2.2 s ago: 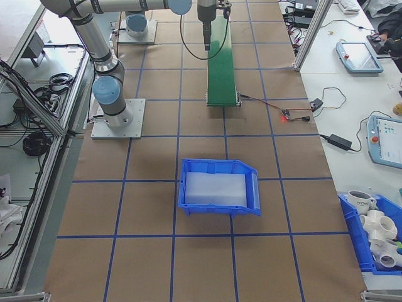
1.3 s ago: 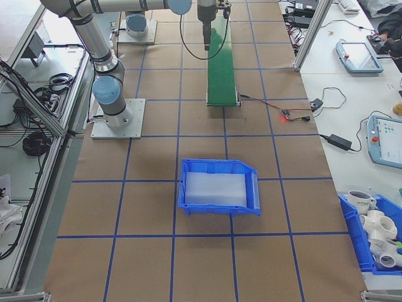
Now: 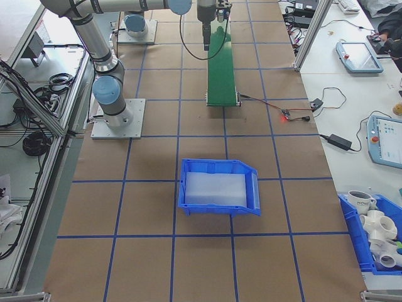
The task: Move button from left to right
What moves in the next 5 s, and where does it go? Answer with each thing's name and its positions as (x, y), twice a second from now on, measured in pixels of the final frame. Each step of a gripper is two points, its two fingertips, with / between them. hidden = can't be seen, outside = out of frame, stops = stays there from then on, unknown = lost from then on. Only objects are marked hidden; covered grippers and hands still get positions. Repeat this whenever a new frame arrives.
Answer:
green push button: (220, 19) (220, 19) (221, 24) (221, 30) (222, 36) (222, 44) (222, 51) (223, 58) (223, 66) (223, 73) (224, 80)
left gripper: (207, 50)/(207, 47) (207, 50)/(207, 47) (207, 51)/(207, 47) (207, 51)/(207, 47) (211, 53)/(211, 50) (221, 61)/(221, 56) (226, 65)/(226, 60) (227, 68)/(227, 63) (228, 70)/(228, 66) (227, 77)/(227, 72) (226, 85)/(225, 80)

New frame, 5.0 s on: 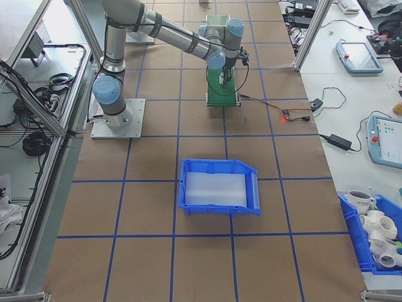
green push button: (224, 79) (224, 102) (225, 124) (225, 146) (224, 164) (223, 182) (223, 188) stops
left gripper: (225, 84)/(225, 79) (227, 106)/(225, 102) (228, 128)/(224, 124) (229, 150)/(223, 146) (229, 166)/(221, 164) (228, 183)/(219, 181) (232, 187)/(215, 185) (232, 163)/(215, 159) (229, 129)/(219, 122) (226, 93)/(219, 87) (222, 57)/(219, 52)

